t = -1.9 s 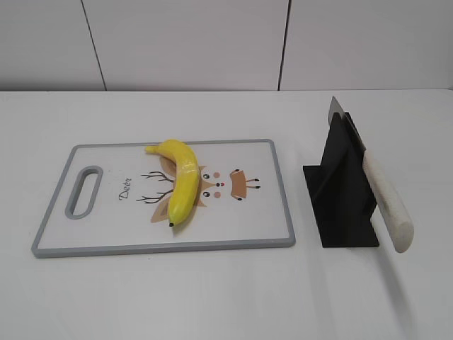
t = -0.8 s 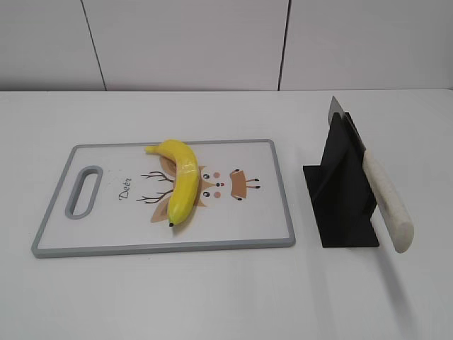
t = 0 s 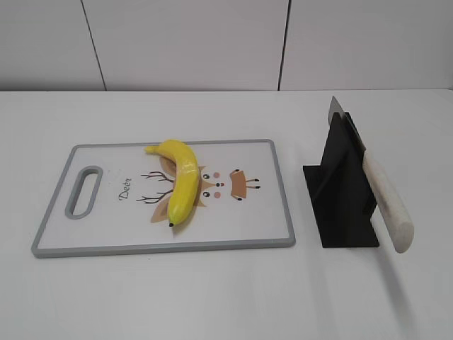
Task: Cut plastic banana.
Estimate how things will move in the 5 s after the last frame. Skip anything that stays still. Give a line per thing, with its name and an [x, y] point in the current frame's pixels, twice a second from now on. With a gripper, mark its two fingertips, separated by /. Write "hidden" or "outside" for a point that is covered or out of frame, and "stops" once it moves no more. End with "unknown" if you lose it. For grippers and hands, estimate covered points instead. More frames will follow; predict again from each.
knife with white handle: [372, 172] [372, 172] [372, 172] [372, 172] [372, 172] [381, 160] [393, 135] [383, 67] [328, 48] [270, 70] [220, 94]
robot's left gripper: outside outside outside outside outside outside outside outside outside outside [80, 36]/[85, 81]
robot's right gripper: outside outside [399, 184]/outside [345, 223]/[395, 219] [366, 229]/[381, 228] [372, 205]/[388, 205] [390, 171]/[407, 171] [400, 100]/[417, 98] [354, 73]/[365, 66] [308, 88]/[312, 79] [268, 107]/[269, 97]

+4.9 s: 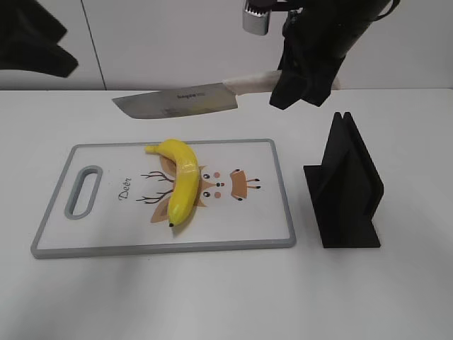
knife with white handle: [221, 94] [214, 93] [208, 101] [209, 99] [210, 98] [214, 119] [221, 153] [227, 141] [227, 98] [235, 90] [261, 80]
robot's left gripper: [59, 29]/[68, 74] [131, 69]/[130, 107] [137, 93]/[136, 120] [139, 102]/[139, 105] [135, 101]/[135, 103] [145, 105]/[145, 106] [158, 165]/[158, 165] [156, 172]/[156, 172] [147, 115]/[147, 115] [160, 101]/[158, 120] [153, 26]/[168, 65]
robot's right gripper: [273, 106]/[274, 96] [263, 103]/[263, 93] [255, 113]/[255, 104] [261, 109]/[261, 100] [259, 104]/[260, 95] [279, 125]/[279, 116] [277, 175]/[277, 167] [280, 171]/[280, 163] [288, 116]/[288, 106] [291, 112]/[290, 103] [291, 107]/[290, 98]

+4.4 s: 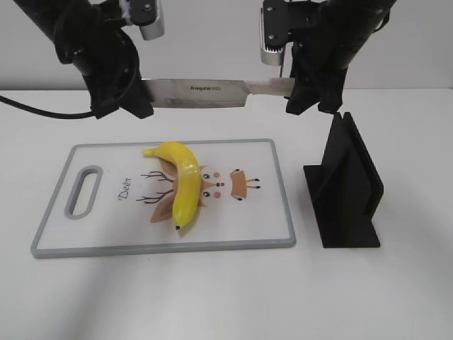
knife with white handle: [229, 91] [255, 82] [281, 73] [308, 64] [365, 83] [421, 98] [412, 107] [401, 116] [389, 125] [385, 135] [381, 145]
robot's left gripper: [154, 108]/[153, 115] [162, 45]/[173, 84] outside/[101, 19] outside/[15, 22] outside outside outside stops
robot's right gripper: [291, 112]/[290, 103] [291, 110]/[290, 101] [300, 74]/[304, 65] [326, 83]/[336, 79] [375, 112]/[389, 110] [439, 137]/outside [417, 141]/[433, 141] [391, 153]/[406, 153] [389, 155]/[404, 155] [387, 156]/[403, 157] [380, 174]/[395, 174]

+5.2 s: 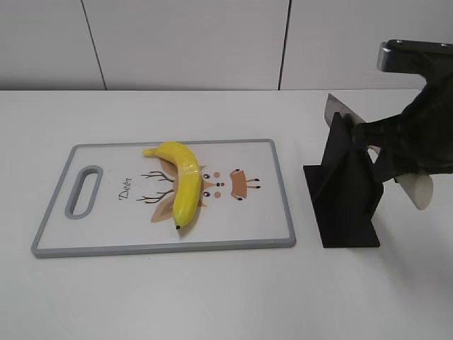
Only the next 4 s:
knife with white handle: [379, 149] [376, 155] [372, 161] [369, 165] stops
robot's right gripper: [380, 177]/[395, 177] [367, 181]/[409, 182] [368, 151]/[425, 147] outside outside stops

